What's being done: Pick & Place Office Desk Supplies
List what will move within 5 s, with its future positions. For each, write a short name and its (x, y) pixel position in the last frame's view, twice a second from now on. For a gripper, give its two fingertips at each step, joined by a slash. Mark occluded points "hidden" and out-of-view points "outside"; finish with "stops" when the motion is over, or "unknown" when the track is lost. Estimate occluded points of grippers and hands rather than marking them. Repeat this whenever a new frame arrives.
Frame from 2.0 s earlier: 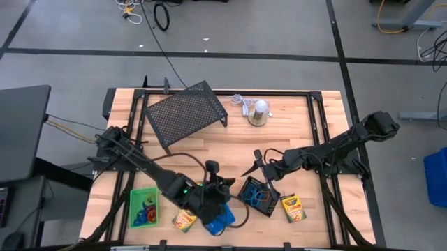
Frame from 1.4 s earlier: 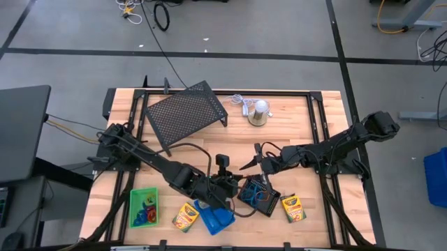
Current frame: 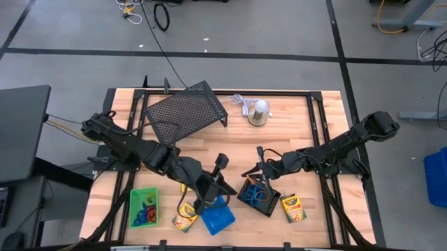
orange rubber band: (251, 180) (250, 182) (252, 185) (256, 188) hidden hidden hidden hidden (254, 199) stops
robot's left gripper: (236, 193)/(236, 194) (222, 191)/(222, 192) (194, 171)/(194, 172) stops
robot's right gripper: (242, 176)/(242, 176) (242, 177)/(242, 177) (245, 180)/(245, 180) (254, 189)/(254, 189) (249, 196)/(249, 194) (249, 200)/(245, 189) (259, 197)/(256, 186) (284, 203)/(283, 191) (293, 202)/(292, 191) (292, 206)/(290, 196) (289, 207)/(287, 199)

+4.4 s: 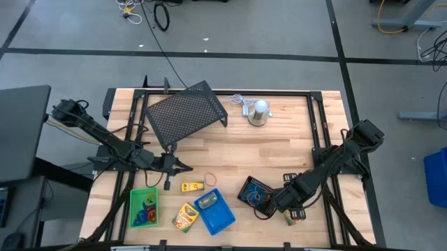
yellow crayon box: (291, 212) (290, 214) (289, 215) (287, 216) (285, 216) (284, 213) (280, 204) (276, 191) (267, 176) (260, 162) (257, 153)
robot's left gripper: (193, 170)/(193, 170) (193, 170)/(193, 170) (193, 169)/(193, 170) (193, 169)/(193, 170) (193, 169)/(193, 170) (193, 169)/(193, 169) (194, 166)/(194, 167) (199, 159)/(199, 160) (222, 168)/(220, 176) (236, 151)/(236, 164) (247, 150)/(248, 162)
robot's right gripper: (292, 206)/(290, 195) (289, 207)/(287, 199) (288, 203)/(288, 202) (286, 204)/(286, 204) (290, 206)/(290, 206) (289, 203)/(289, 203) (287, 194)/(287, 194) (282, 184)/(282, 184) (272, 169)/(272, 169) (267, 156)/(267, 156) (264, 147)/(264, 147)

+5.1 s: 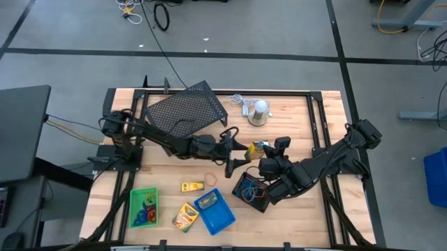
yellow crayon box: (256, 151) (254, 149) (250, 148) (243, 156) (235, 164) (220, 177) (214, 197) (212, 206) (213, 209) stops
robot's left gripper: (249, 149)/(251, 162) (251, 142)/(254, 153) (252, 145)/(253, 150) (253, 145)/(253, 151) (247, 157)/(246, 162) (220, 175)/(220, 181) (211, 191)/(212, 197) (213, 213)/(216, 219) (216, 207)/(219, 211) stops
robot's right gripper: (264, 146)/(264, 146) (260, 146)/(260, 146) (255, 148)/(255, 148) (247, 159)/(249, 150) (261, 189)/(261, 175) (282, 184)/(279, 170) (283, 173)/(282, 159) (282, 173)/(281, 160) (283, 177)/(281, 163) (283, 177)/(281, 164) (266, 199)/(264, 192)

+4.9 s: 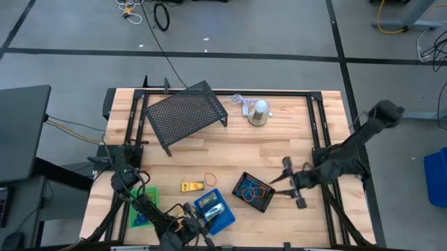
robot's right gripper: (272, 193)/(269, 184) (241, 223)/(241, 222) (226, 219)/(226, 219) (220, 215)/(220, 215) (218, 213)/(218, 213) (211, 214)/(211, 214) (210, 211)/(210, 211) (210, 212)/(210, 212) (210, 213)/(210, 213) (208, 213)/(208, 213) (209, 205)/(209, 205)

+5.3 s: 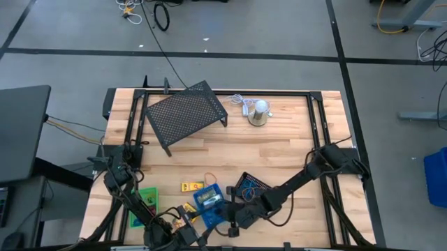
robot's left gripper: (210, 208)/(218, 221) (205, 215)/(212, 228) (183, 237)/outside (187, 250)/outside (228, 250)/outside (196, 218)/(199, 228) (180, 207)/(185, 216) (179, 204)/(187, 216) (182, 208)/(188, 219) (185, 212)/(186, 214) (183, 210)/(183, 210)
robot's right gripper: (214, 211)/(214, 211) (220, 214)/(220, 214) (238, 216)/(237, 211) (238, 212)/(236, 207) (244, 208)/(242, 203) (251, 205)/(250, 199) (256, 206)/(255, 200) (260, 204)/(259, 198) (260, 203)/(259, 198) (259, 201)/(258, 195) (256, 200)/(256, 195)

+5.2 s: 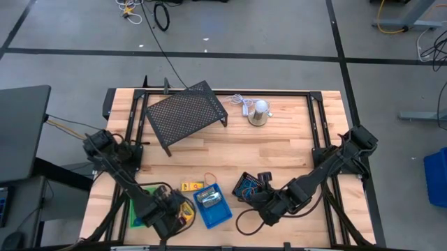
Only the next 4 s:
yellow crayon box: (183, 212) (183, 202) (182, 201) (181, 195) (185, 185) (194, 172) (201, 159) (206, 149) (206, 149)
robot's left gripper: (179, 206)/(179, 206) (178, 199)/(178, 199) (177, 196)/(177, 196) (174, 191)/(174, 191) (177, 182)/(177, 182) (185, 170)/(185, 170) (193, 155)/(193, 155) (197, 148)/(197, 148) (197, 148)/(197, 148)
robot's right gripper: (255, 199)/(254, 194) (249, 201)/(248, 195) (232, 209)/(230, 196) (222, 200)/(218, 186) (217, 192)/(213, 178) (216, 178)/(213, 164) (224, 166)/(220, 154) (222, 155)/(220, 143) (212, 158)/(209, 145)

